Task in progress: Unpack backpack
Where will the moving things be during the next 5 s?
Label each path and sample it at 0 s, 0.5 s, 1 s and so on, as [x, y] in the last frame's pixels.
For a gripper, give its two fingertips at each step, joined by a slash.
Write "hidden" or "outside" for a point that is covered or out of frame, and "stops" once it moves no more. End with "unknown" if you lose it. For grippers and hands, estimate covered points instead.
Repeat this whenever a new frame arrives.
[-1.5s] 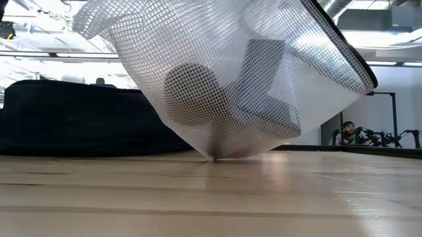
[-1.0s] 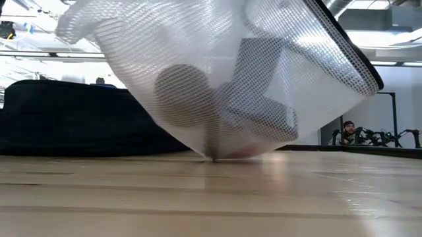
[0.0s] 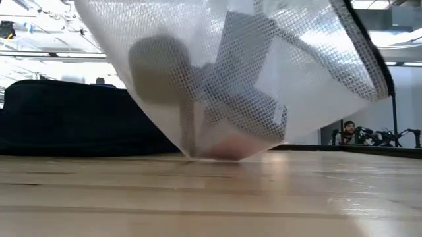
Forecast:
white mesh zipper pouch: [228, 46] [222, 60] [216, 75] [228, 86] [223, 88] [224, 86] [224, 86] [225, 86] [222, 82] [222, 67] [222, 60]
robot's left gripper: outside outside outside outside [209, 15]/[214, 5] outside [262, 8]/outside [270, 5]/[274, 1] outside outside outside

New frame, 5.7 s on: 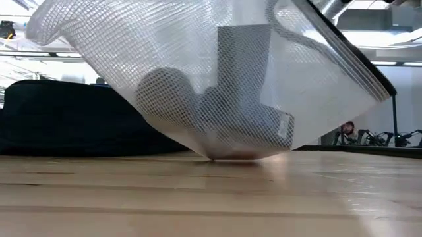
white mesh zipper pouch: [219, 61] [233, 58] [243, 58] [251, 58] [268, 63] [285, 69] [305, 70] [311, 73] [309, 75] [302, 77] [303, 69]
robot's right gripper: outside outside outside outside outside outside outside outside [250, 5]/[258, 28] [266, 52]/[266, 54] [302, 62]/[302, 62]

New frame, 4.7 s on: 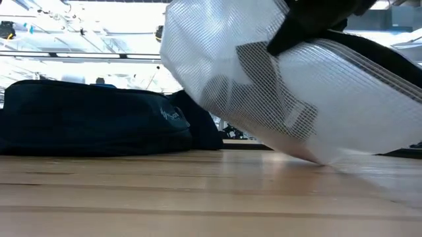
white mesh zipper pouch: [299, 78] [305, 62] [310, 47] [281, 29] [201, 7] [127, 25] [79, 82] [85, 101] [99, 107] hidden hidden
dark fabric backpack: [105, 118] [105, 118] [105, 118] [105, 118] [105, 118] [105, 118] [107, 118] [112, 118] [116, 118] [116, 118] [119, 118]
robot's right gripper: [270, 50]/[270, 50] [326, 59]/[326, 59] outside outside outside outside [119, 83]/[119, 83] [147, 96]/[147, 96] [169, 109]/[172, 105] [183, 95]/[176, 96] [171, 89]/[162, 92]

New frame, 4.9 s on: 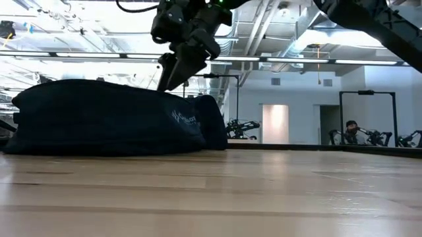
dark fabric backpack: [116, 118] [133, 116] [150, 113] [184, 108] [222, 103] [260, 99] stops
robot's left gripper: outside outside outside outside outside outside outside [98, 29]/[98, 29] [130, 67]/[130, 67] [137, 77]/[137, 77] [131, 77]/[131, 77]
robot's right gripper: [171, 88]/[162, 91] [203, 134]/[202, 134] [266, 113]/[266, 113] [391, 88]/[391, 88] outside/[409, 86] outside/[384, 13] [354, 16]/[351, 29] [351, 65]/[359, 71] [335, 81]/[348, 90] [319, 109]/[337, 122] [293, 103]/[294, 105]

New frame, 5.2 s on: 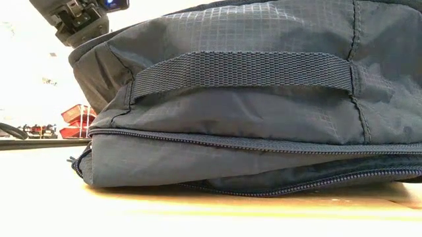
dark fabric backpack: [260, 99] [260, 99] [257, 100] [251, 95] stops
robot's left gripper: [130, 76]/[130, 76] [130, 76]/[130, 76] [133, 78]/[133, 78] [135, 83]/[135, 83] [133, 91]/[133, 91] [138, 88]/[138, 88] [157, 66]/[157, 66] [154, 53]/[154, 53] [151, 57]/[151, 57] [139, 61]/[139, 61] [137, 62]/[137, 62]
robot's right gripper: [282, 78]/[282, 78] [288, 6]/[288, 6] outside outside outside outside/[349, 2] [309, 22]/[307, 25] [310, 42]/[308, 44] [304, 58]/[297, 65] [318, 57]/[307, 67] outside

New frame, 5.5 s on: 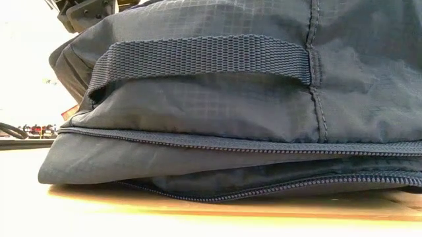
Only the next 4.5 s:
dark fabric backpack: [249, 95] [249, 95] [249, 95] [249, 95] [249, 94] [249, 94] [249, 94] [255, 99] [258, 104] [257, 105]
robot's left gripper: [137, 61]/[137, 61] [136, 61]/[136, 61] [128, 56]/[128, 56] [121, 53]/[121, 53] outside outside outside [139, 153]/[139, 153] [126, 110]/[126, 110] [147, 28]/[147, 28]

